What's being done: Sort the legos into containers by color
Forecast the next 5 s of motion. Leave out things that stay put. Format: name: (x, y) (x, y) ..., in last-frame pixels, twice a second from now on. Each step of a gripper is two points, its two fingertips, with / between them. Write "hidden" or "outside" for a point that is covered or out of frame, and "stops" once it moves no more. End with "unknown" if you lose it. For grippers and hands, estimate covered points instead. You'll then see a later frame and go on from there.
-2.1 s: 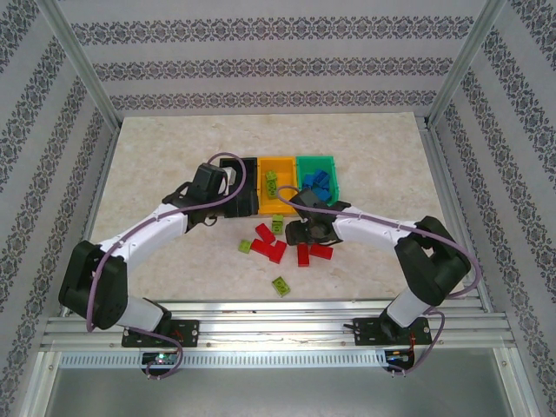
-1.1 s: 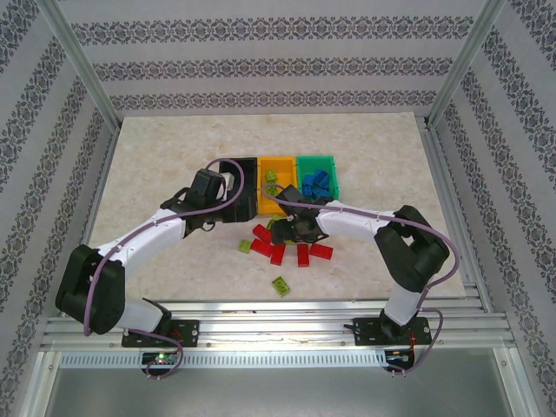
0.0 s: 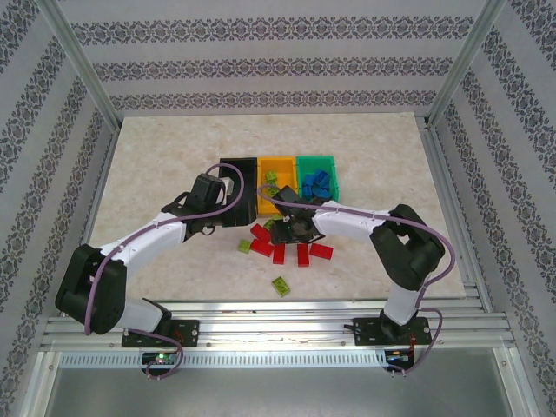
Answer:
red lego brick: (261, 233) hidden hidden (227, 225) stops
small green lego brick: (278, 220) (278, 220) (278, 220) (278, 220) hidden hidden hidden hidden hidden (275, 193) hidden
small green lego brick: (270, 225) (256, 221) stops
robot's left gripper: (225, 214)/(252, 213) (223, 219)/(249, 217) (220, 223)/(246, 221) (219, 237)/(245, 235) (220, 239)/(246, 237) (220, 239)/(246, 237) (223, 240)/(248, 238) (227, 239)/(251, 237) (228, 239)/(253, 235) (229, 238)/(253, 234) (219, 233)/(245, 229)
robot's right gripper: (277, 238)/(292, 236) (280, 214)/(295, 213) (275, 180)/(295, 179) (274, 217)/(292, 214) (268, 222)/(286, 219) (272, 223)/(284, 221) (273, 223)/(281, 222) (272, 216)/(281, 214) (275, 188)/(284, 188) (269, 179)/(284, 179) (255, 217)/(270, 214)

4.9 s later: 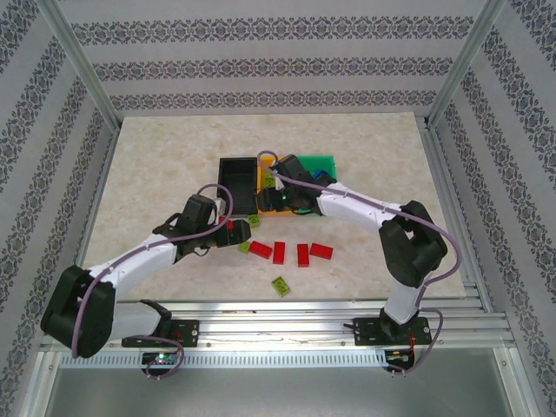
small green lego brick: (254, 221) hidden hidden hidden hidden hidden hidden (268, 189) stops
robot's left gripper: (223, 237)/(248, 232) (214, 232)/(240, 227) (209, 237)/(235, 231) (211, 239)/(236, 231) (213, 239)/(238, 231) (215, 240)/(240, 233) (219, 243)/(243, 236) (220, 246)/(243, 238) (223, 245)/(246, 238) (226, 243)/(246, 241) (230, 245)/(248, 248)
robot's right gripper: (261, 202)/(276, 201) (251, 223)/(266, 220) (246, 222)/(261, 219) (246, 226)/(260, 222) (250, 226)/(259, 224) (255, 223)/(264, 220) (266, 206)/(275, 204) (272, 175)/(286, 175) (277, 195)/(292, 194) (283, 205)/(298, 204) (283, 203)/(298, 203)

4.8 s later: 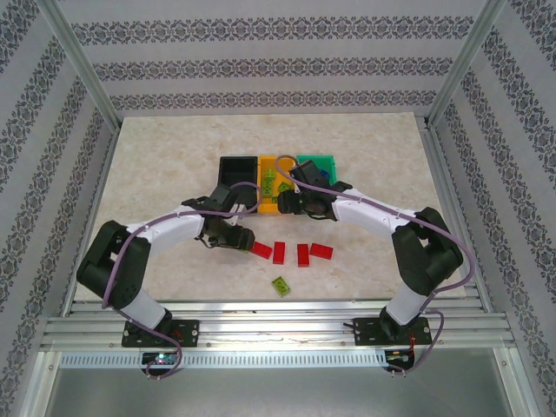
small green lego brick: (245, 246) hidden hidden hidden hidden hidden (272, 184) hidden (272, 184) stops
robot's left gripper: (231, 243)/(249, 245) (227, 243)/(243, 246) (225, 243)/(246, 248) (232, 245)/(241, 247) (244, 225)/(252, 227) (268, 186)/(278, 188) (269, 177)/(286, 181) (250, 188)/(268, 190) (245, 196)/(263, 197) (229, 208)/(248, 208) (217, 218)/(238, 217)
robot's right gripper: (283, 203)/(298, 203) (285, 204)/(300, 203) (284, 205)/(299, 204) (284, 204)/(299, 204) (288, 208)/(303, 208) (308, 218)/(323, 219) (303, 232)/(319, 232) (275, 282)/(290, 274) (273, 288)/(284, 281) (280, 270)/(286, 267) (281, 185)/(287, 184)

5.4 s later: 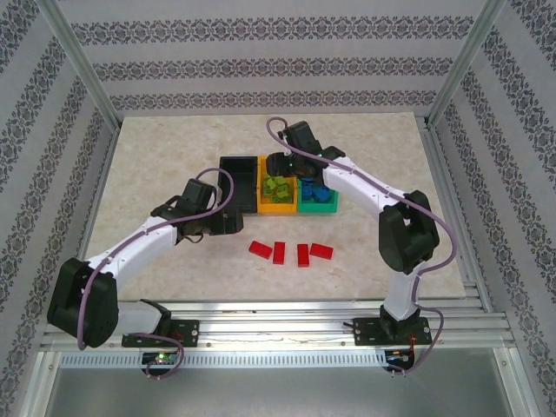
red lego brick: hidden hidden (227, 225) (227, 225) (222, 229) (217, 203) (237, 182) (248, 181) stops
red lego brick: (261, 249) (261, 249) (261, 249) (261, 249) (261, 249) (261, 249) (261, 249) (261, 249) (261, 249) (256, 242) (248, 228)
robot's left gripper: (211, 225)/(238, 223) (209, 230)/(237, 224) (220, 232)/(237, 220) (215, 232)/(231, 218) (216, 229)/(224, 223) (209, 199)/(218, 194) (222, 170)/(240, 163) (211, 197)/(230, 190) (204, 203)/(224, 194) stops
robot's right gripper: (271, 166)/(286, 165) (284, 195)/(299, 193) (290, 209)/(305, 207) (293, 215)/(308, 212) (293, 215)/(309, 212) (289, 218)/(304, 215) (278, 229)/(292, 224) (259, 242)/(272, 235) (256, 248)/(268, 238) (258, 255)/(269, 244) (257, 253)/(264, 246)

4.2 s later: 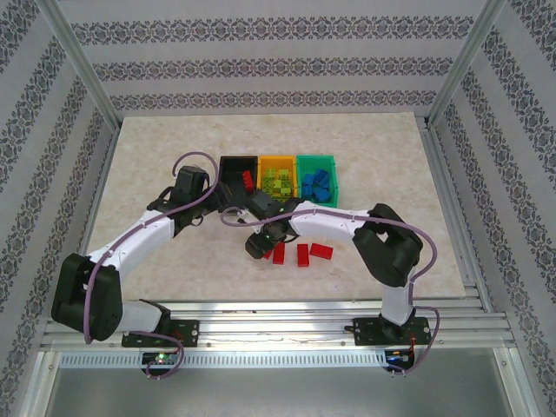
red lego brick: (261, 249) (253, 236) (245, 223) (238, 187) (239, 178) stops
robot's left gripper: (204, 203)/(224, 193) (207, 205)/(226, 195) (204, 209)/(223, 198) (189, 211)/(208, 199) (191, 222)/(210, 210) (198, 228)/(217, 216) (208, 225)/(226, 212) (211, 223)/(229, 210) stops
robot's right gripper: (254, 251)/(265, 240) (258, 256)/(267, 247) (252, 246)/(259, 239) (233, 195)/(243, 191) (227, 171)/(241, 170) (241, 207)/(255, 203) (261, 243)/(275, 238) (272, 249)/(287, 247) (267, 252)/(282, 249) (267, 252)/(283, 249) (262, 249)/(271, 246)

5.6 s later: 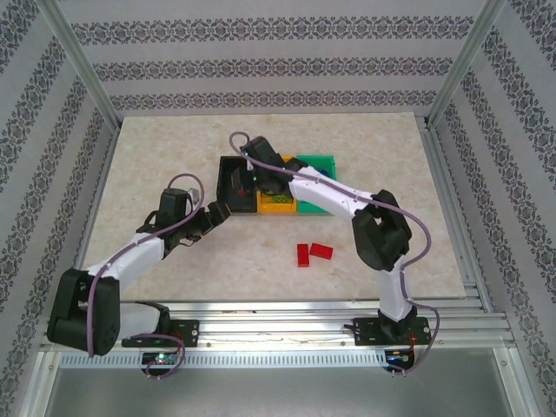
red lego brick: (241, 182) (234, 195) stops
red lego brick: (303, 255) (303, 255) (303, 255) (303, 255) (303, 255) hidden hidden hidden hidden (232, 183) (233, 185)
robot's left gripper: (210, 225)/(228, 213) (201, 229)/(219, 216) (203, 234)/(221, 221) (207, 229)/(224, 215) (210, 226)/(226, 213) (209, 223)/(225, 210) (209, 224)/(225, 211) (202, 220)/(219, 207) (194, 219)/(212, 207) (190, 227)/(208, 214) (191, 229)/(209, 217)
robot's right gripper: (237, 181)/(246, 181) (224, 171)/(237, 171) (259, 199)/(273, 198) (297, 242)/(312, 241) (303, 264)/(319, 264) (294, 260)/(309, 259) (295, 260)/(304, 259) (264, 229)/(274, 227) (237, 187)/(246, 187) (223, 179)/(237, 179) (247, 200)/(261, 198)

